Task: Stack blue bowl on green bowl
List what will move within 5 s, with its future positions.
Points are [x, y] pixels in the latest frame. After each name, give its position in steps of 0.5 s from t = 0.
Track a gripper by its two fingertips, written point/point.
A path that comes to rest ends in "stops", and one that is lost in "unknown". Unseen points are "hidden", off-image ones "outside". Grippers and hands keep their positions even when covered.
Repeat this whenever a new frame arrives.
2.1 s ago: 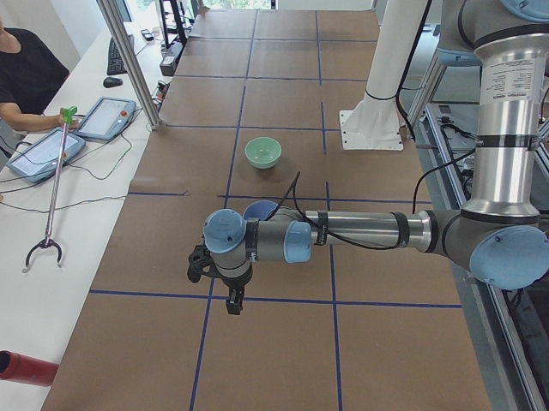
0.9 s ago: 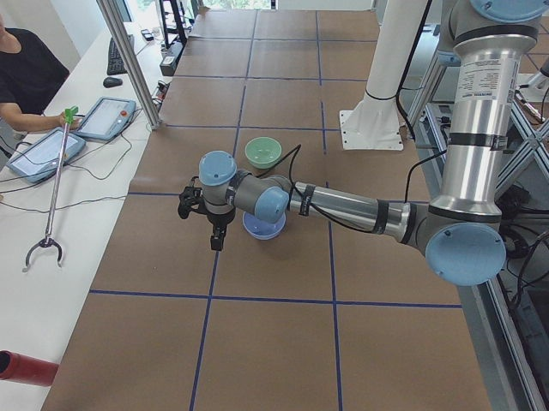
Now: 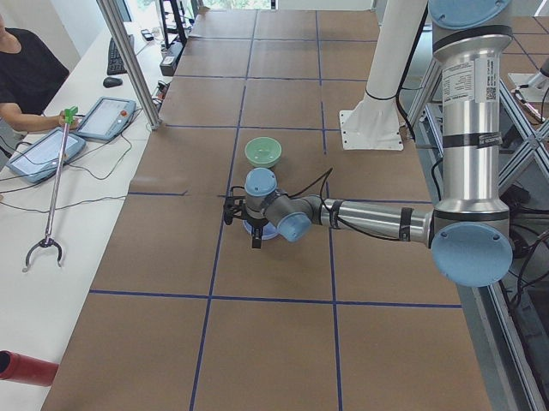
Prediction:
blue bowl: [263, 221] [263, 219] [262, 216] [258, 201] [251, 170] [249, 149] [254, 143] [260, 139] [264, 150] stops
black robot gripper: [256, 248]/[257, 236] [259, 244]/[259, 234] [261, 239]/[261, 232] [259, 222]/[259, 217] [251, 189]/[251, 184] [250, 166]/[250, 161] [257, 159]/[256, 154] [262, 153]/[262, 149] [262, 158]/[261, 153] [259, 160]/[258, 153] [246, 189]/[247, 180]

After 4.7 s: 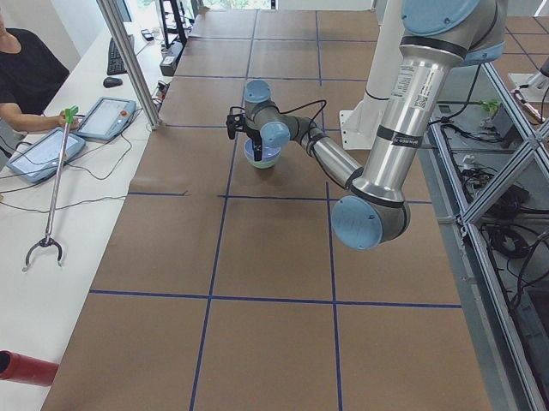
black robot gripper: [257, 161]/[256, 152] [238, 211]/[240, 201] [218, 260]/[223, 249] [217, 297]/[222, 285] [240, 317]/[243, 304] [247, 324]/[250, 311] stops

